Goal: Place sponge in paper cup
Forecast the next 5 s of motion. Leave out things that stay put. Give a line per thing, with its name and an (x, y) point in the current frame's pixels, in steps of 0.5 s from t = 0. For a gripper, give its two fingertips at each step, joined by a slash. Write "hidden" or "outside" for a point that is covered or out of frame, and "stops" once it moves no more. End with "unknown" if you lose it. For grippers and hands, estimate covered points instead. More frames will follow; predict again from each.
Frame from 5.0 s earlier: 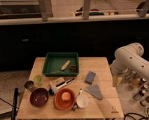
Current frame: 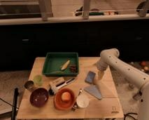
blue sponge: (90, 78) (90, 78) (90, 78) (90, 78) (90, 78) (90, 78) (90, 78) (90, 78) (91, 78) (92, 78) (93, 75)
robot's right gripper: (99, 80)/(94, 67) (97, 81)/(92, 68) (97, 81)/(91, 69) (96, 81)/(91, 69) (96, 81)/(90, 70) (96, 82)/(90, 70) (95, 82)/(88, 71) (93, 81)/(88, 75) (92, 78)/(91, 77) (93, 77)/(92, 76) (94, 75)/(93, 74)

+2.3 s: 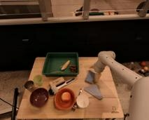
blue sponge: (90, 78) (90, 78) (90, 78) (90, 78) (91, 78) (93, 76) (93, 77) (92, 78) (92, 80) (91, 82) (91, 84)
robot's right gripper: (96, 82)/(90, 70) (95, 82)/(89, 70) (94, 82)/(87, 73) (92, 79)/(90, 76) (92, 77)/(92, 77) (94, 76)/(93, 75) (95, 74)/(94, 73) (95, 74)/(94, 74) (94, 76)/(94, 76) (92, 79)/(91, 78) (89, 82)/(88, 82)

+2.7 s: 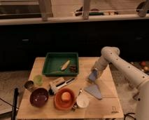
blue sponge: (93, 75) (93, 77) (92, 79) (92, 81) (91, 83) (90, 85) (90, 87) (89, 88) (89, 90) (88, 92) (88, 92)
robot's right gripper: (94, 75)/(93, 74) (95, 73)/(95, 73) (95, 75)/(94, 74) (93, 77)/(92, 77) (91, 80)/(90, 80) (88, 84)/(87, 83) (86, 88)/(85, 87) (86, 90)/(85, 90) stops

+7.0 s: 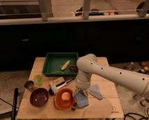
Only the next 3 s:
robot's right gripper: (89, 100)/(71, 97) (91, 99)/(72, 96) (93, 95)/(74, 92) stops

